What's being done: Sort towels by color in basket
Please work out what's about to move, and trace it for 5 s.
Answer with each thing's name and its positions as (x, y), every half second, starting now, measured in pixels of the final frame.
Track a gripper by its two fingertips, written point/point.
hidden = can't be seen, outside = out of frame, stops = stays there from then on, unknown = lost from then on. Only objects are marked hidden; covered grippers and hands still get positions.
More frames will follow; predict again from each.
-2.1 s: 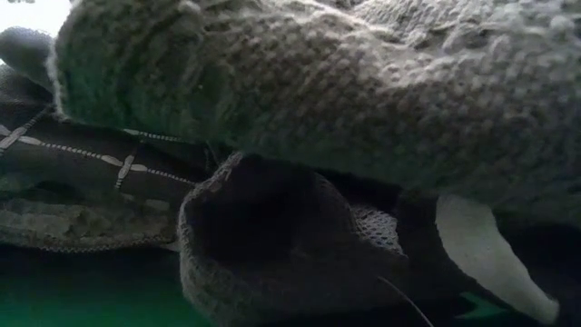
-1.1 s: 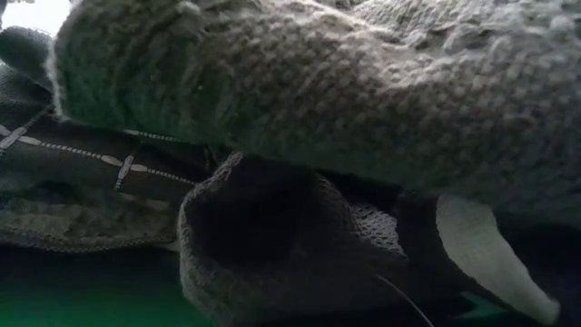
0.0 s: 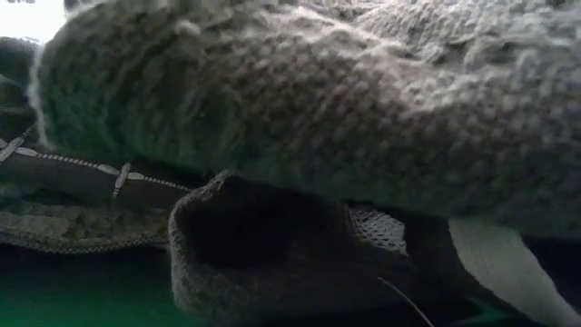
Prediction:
robot's left gripper: outside outside outside (281, 1)/(281, 1) (273, 25)/(273, 25) (241, 91)/(241, 91) (230, 123)/(230, 123) (256, 125)/(256, 125) (256, 160)/(256, 160) (253, 183)/(254, 183) (249, 198)/(254, 198)
robot's right gripper: (359, 71)/(365, 75) (376, 36)/(382, 47) (372, 40)/(377, 50) (371, 40)/(377, 49) (382, 32)/(386, 45) (381, 27)/(386, 41) (375, 30)/(380, 42) (369, 23)/(374, 34) (387, 22)/(392, 33) (388, 23)/(393, 33) (394, 13)/(396, 25)

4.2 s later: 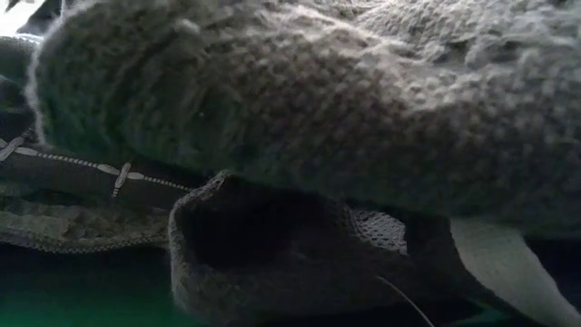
robot's left gripper: (254, 169)/(254, 169) (252, 195)/(253, 195) (248, 198)/(258, 198) (255, 182)/(269, 181) (258, 150)/(270, 150) (254, 101)/(265, 100) (261, 56)/(271, 54) (278, 27)/(281, 24) (261, 68)/(259, 58) (298, 75)/(290, 50) (309, 116)/(305, 95)
robot's right gripper: (387, 25)/(392, 35) (394, 15)/(396, 27) (393, 11)/(395, 24) (399, 7)/(399, 22) (399, 7)/(400, 21) (402, 21)/(405, 31) (399, 25)/(404, 33) (410, 31)/(416, 39) (417, 34)/(423, 43) (410, 42)/(418, 48) (409, 39)/(417, 46)

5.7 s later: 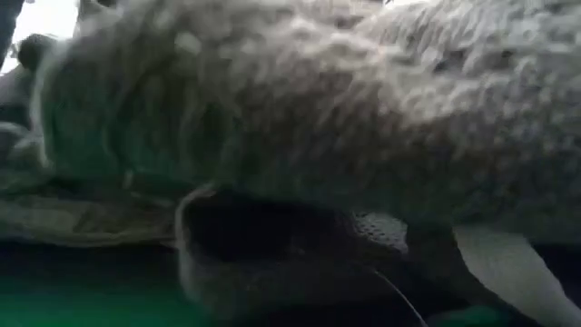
pink plaid towel: hidden (296, 56) (286, 41) (246, 18) (229, 25) (239, 26) (256, 32) hidden hidden hidden hidden
dark gray waffle towel: hidden (263, 100) (247, 107) stops
gray knit towel: (336, 144) (386, 182) stops
robot's left gripper: (296, 115)/(296, 114) (287, 14)/(287, 14) outside outside outside outside outside outside (249, 35)/(249, 35) (242, 88)/(242, 88) (243, 132)/(243, 132)
robot's right gripper: (409, 39)/(417, 45) (406, 40)/(414, 46) (402, 36)/(410, 43) (396, 27)/(404, 34) (396, 26)/(404, 34) (396, 28)/(404, 36) (400, 33)/(407, 40) (398, 30)/(405, 38) (395, 35)/(403, 42) (392, 29)/(400, 37) (389, 25)/(397, 33)

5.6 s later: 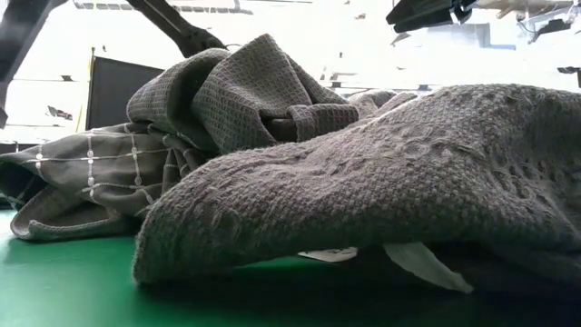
robot's left gripper: (255, 163)/(255, 163) (255, 205)/(256, 205) (256, 212)/(257, 212) (252, 214)/(258, 213) (242, 186)/(254, 184) (248, 157)/(259, 154) (255, 103)/(265, 99) (254, 128)/(263, 123) (242, 140)/(250, 137) (246, 181)/(256, 180) (244, 195)/(254, 196)

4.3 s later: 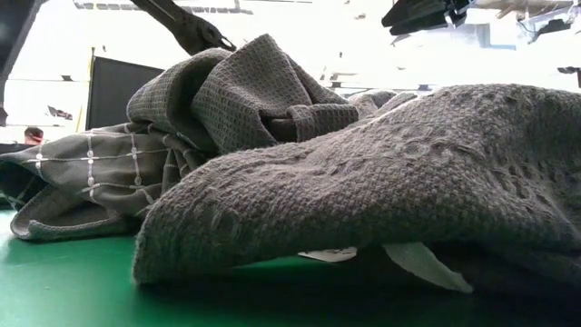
robot's left gripper: (247, 156)/(257, 154) (243, 199)/(253, 200) (246, 150)/(256, 151) (252, 104)/(262, 102) (264, 166)/(275, 165) (262, 188)/(271, 191) (251, 119)/(259, 120) (255, 78)/(253, 69) (244, 94)/(234, 80) (244, 72)/(236, 60) (232, 47)/(224, 33)
robot's right gripper: (383, 24)/(391, 33) (385, 21)/(392, 31) (385, 20)/(392, 31) (383, 16)/(390, 27) (385, 17)/(392, 28) (388, 12)/(394, 24) (389, 13)/(394, 26) (366, 57)/(369, 66) (360, 42)/(360, 57) (322, 63)/(326, 78) (302, 95)/(304, 110)

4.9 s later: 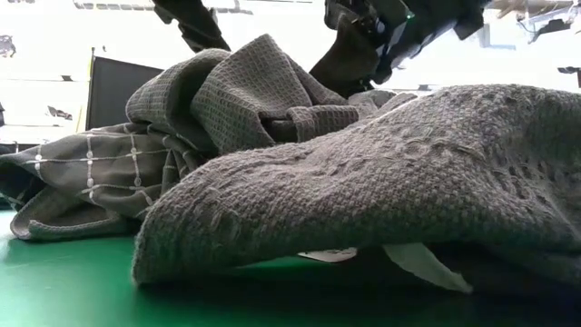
dark gray waffle towel: (247, 107) (263, 94) (321, 57) (353, 44) (390, 45) (397, 56) (386, 71) (396, 96) hidden hidden hidden
gray knit towel: (386, 184) (386, 183) (386, 185) (378, 193) (372, 198) stops
robot's left gripper: (232, 48)/(224, 35) (232, 50)/(225, 38) (259, 26)/(255, 15) (270, 22)/(270, 12) (269, 20)/(269, 11) (266, 31)/(269, 22) (255, 45)/(257, 39) (255, 47)/(258, 41) (254, 49)/(257, 43) (253, 53)/(256, 47) (252, 57)/(255, 51)
robot's right gripper: (303, 89)/(305, 106) (311, 69)/(311, 70) outside outside outside outside outside (388, 70)/(388, 70) (367, 112)/(367, 112) (356, 146)/(356, 146) (369, 148)/(371, 148)

